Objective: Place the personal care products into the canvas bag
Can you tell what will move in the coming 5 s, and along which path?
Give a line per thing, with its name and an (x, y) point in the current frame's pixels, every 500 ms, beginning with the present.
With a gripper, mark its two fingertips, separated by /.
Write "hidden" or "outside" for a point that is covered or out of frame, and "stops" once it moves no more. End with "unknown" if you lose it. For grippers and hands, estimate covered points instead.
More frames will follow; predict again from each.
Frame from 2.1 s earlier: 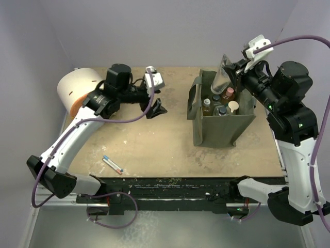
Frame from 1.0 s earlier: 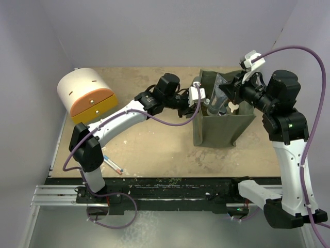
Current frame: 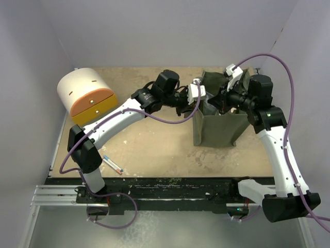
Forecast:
robot's left gripper: (197, 109)/(197, 109) (197, 109)/(197, 109) (197, 109)/(197, 109) (195, 108)/(195, 108) (195, 107)/(195, 107) (195, 108)/(195, 108) (195, 108)/(195, 108) (196, 109)/(196, 109) (201, 105)/(202, 108) (194, 97)/(197, 113) (164, 78)/(175, 98)
robot's right gripper: (208, 100)/(209, 99) (207, 108)/(207, 107) (204, 112)/(204, 112) (204, 116)/(204, 116) (204, 123)/(205, 121) (204, 122)/(205, 119) (204, 118)/(208, 111) (212, 99)/(221, 91) (225, 91)/(240, 83) (228, 94)/(250, 85) (233, 96)/(256, 89)

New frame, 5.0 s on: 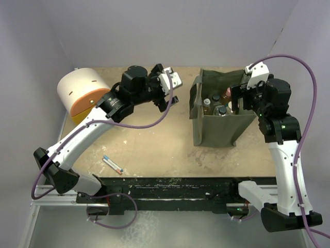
robot's left gripper: (167, 79)/(176, 99) (127, 79)/(144, 92) (105, 81)/(126, 89) (90, 81)/(113, 87) (85, 84)/(108, 89) (81, 88)/(106, 94) (78, 92)/(103, 97) (77, 88)/(101, 92) stops
robot's right gripper: (233, 96)/(256, 89) (237, 94)/(261, 88) (241, 87)/(266, 83) (242, 82)/(268, 79) (246, 87)/(274, 84) (249, 94)/(276, 91) (250, 94)/(278, 91) (254, 92)/(282, 90) stops

